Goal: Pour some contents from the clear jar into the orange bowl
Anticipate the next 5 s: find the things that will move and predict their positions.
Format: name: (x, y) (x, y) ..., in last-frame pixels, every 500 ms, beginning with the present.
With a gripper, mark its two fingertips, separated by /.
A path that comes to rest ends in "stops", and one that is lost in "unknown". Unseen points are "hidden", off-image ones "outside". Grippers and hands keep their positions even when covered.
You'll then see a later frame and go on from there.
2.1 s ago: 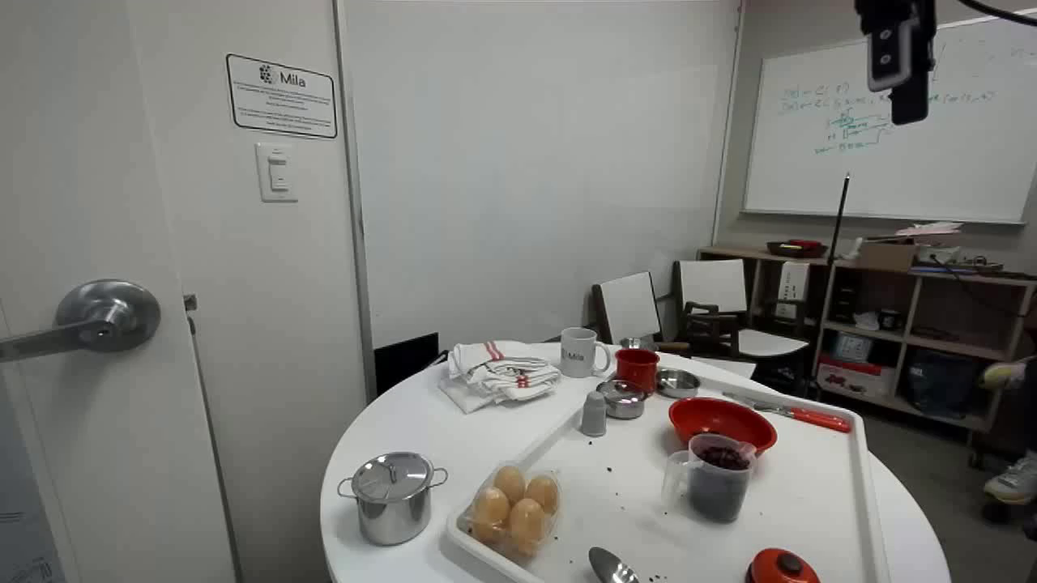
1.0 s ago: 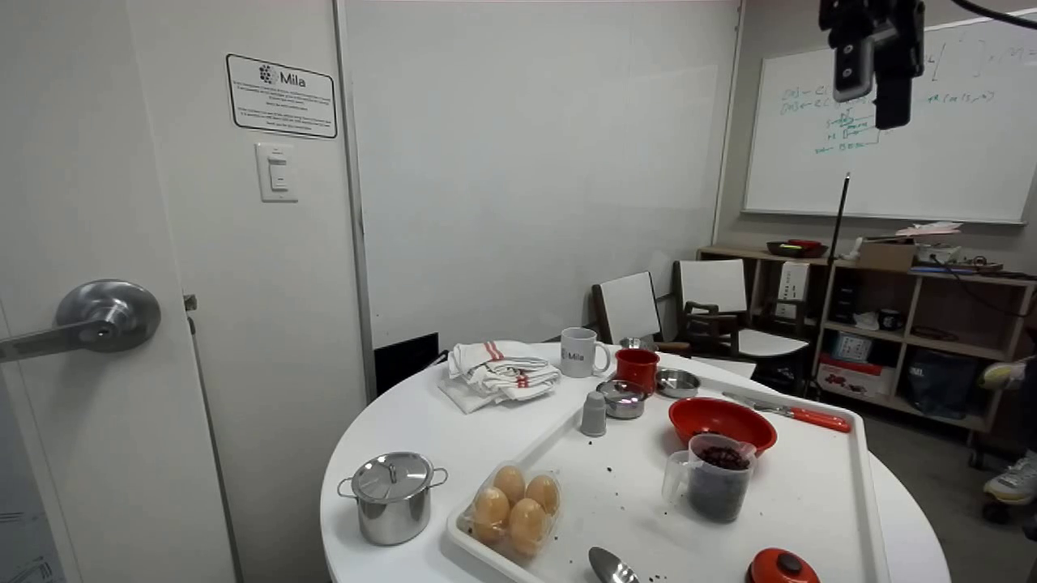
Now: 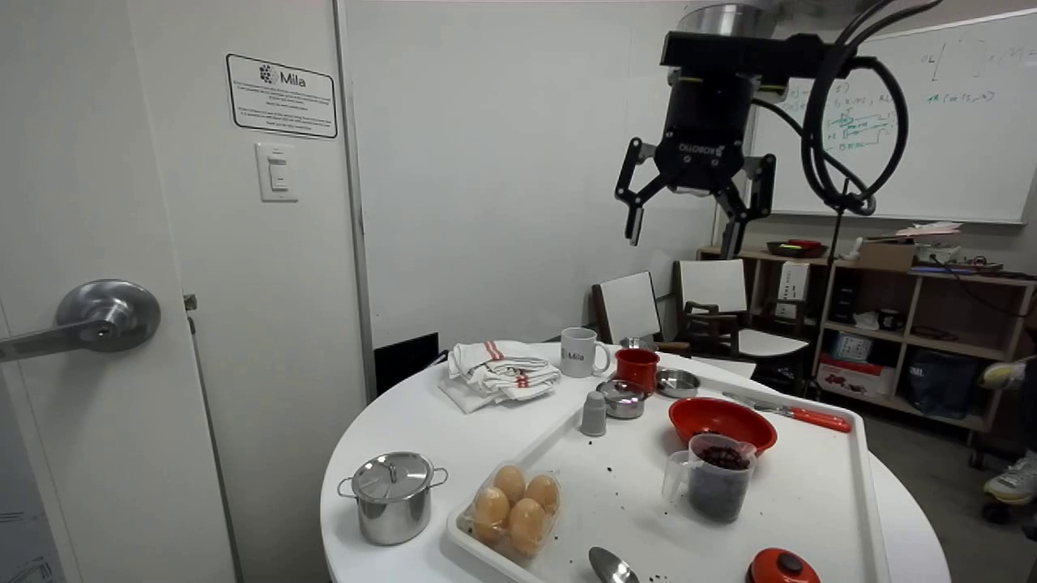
gripper: (719, 260)/(635, 246) (719, 274)/(636, 262) (722, 329)/(647, 313) (750, 377)/(686, 362) (751, 393)/(693, 374) (745, 466)/(700, 436) (738, 463)/(698, 434) (732, 475)/(689, 445) (716, 485)/(687, 465) (705, 483)/(692, 474) (707, 476)/(694, 468)

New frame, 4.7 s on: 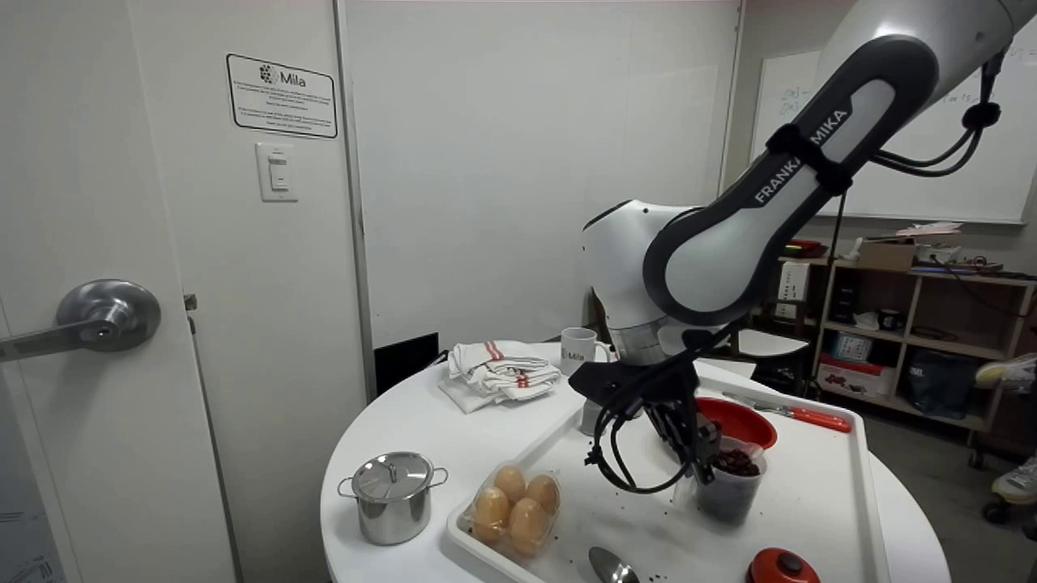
clear plastic jar with handle: (726, 479) (735, 449) (728, 411) (718, 386) (708, 389) (712, 397) (717, 404) stops
gripper: (705, 482)/(692, 473) (715, 452)/(701, 446) (719, 386)/(705, 384) (712, 370)/(696, 370) (707, 369)/(689, 369) (721, 381)/(702, 381) (725, 385)/(706, 385) (725, 385)/(706, 385) (725, 383)/(706, 384) (724, 377)/(705, 377) (738, 375)/(717, 376)

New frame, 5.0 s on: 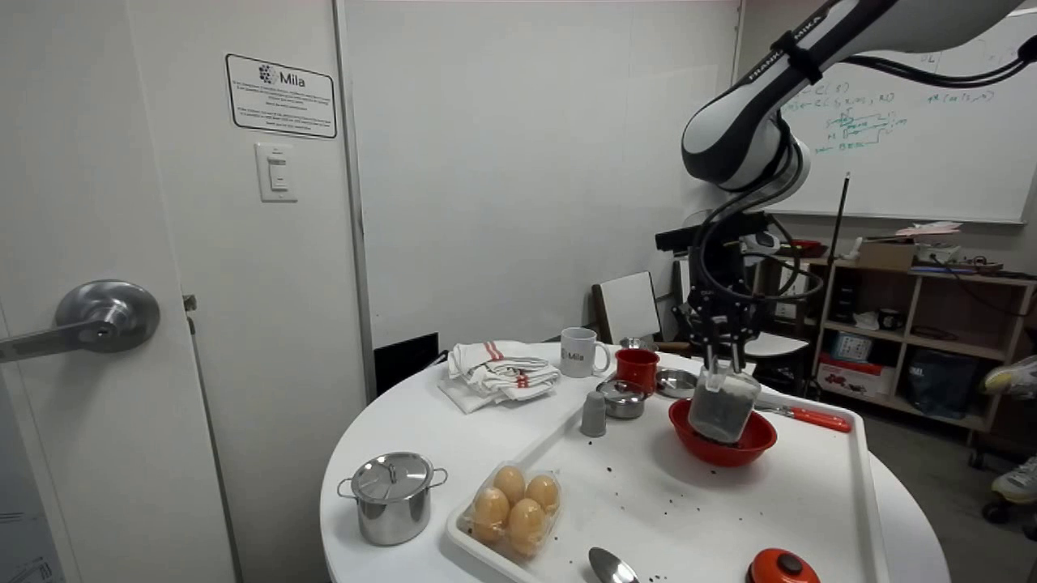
clear plastic jar with handle: (723, 405) (731, 399) (746, 398) (762, 392) (758, 385) (760, 382) (759, 371) (759, 363) (761, 360) stops
gripper: (738, 375)/(717, 376) (751, 371)/(730, 370) (774, 368)/(752, 367) (795, 361)/(773, 361) (787, 352)/(765, 353) (785, 346)/(763, 348) (776, 335)/(755, 337) (782, 327)/(761, 330) (783, 323)/(764, 325) stops

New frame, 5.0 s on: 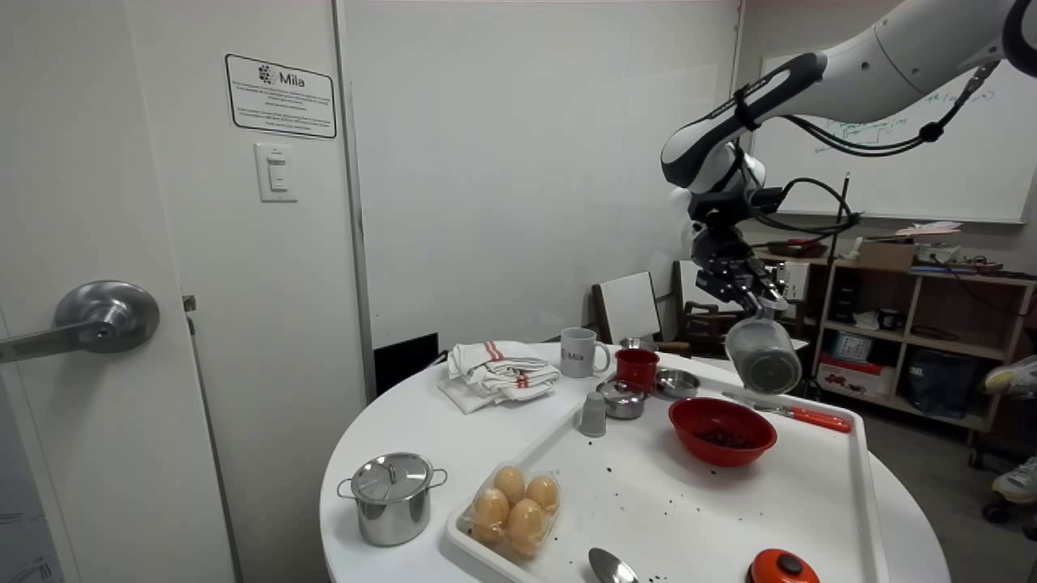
clear plastic jar with handle: (763, 353) (768, 348) (774, 342) (773, 343) (732, 358) (711, 358) (693, 357) (691, 387) (695, 430) (710, 467) (721, 481)
gripper: (785, 317)/(766, 320) (790, 312)/(771, 313) (795, 306)/(777, 307) (796, 306)/(777, 307) (755, 324)/(735, 326) (728, 332)/(709, 336) (709, 323)/(689, 329) (679, 368)/(660, 370) (684, 424)/(667, 422) (703, 464)/(685, 461) (717, 480)/(690, 475)

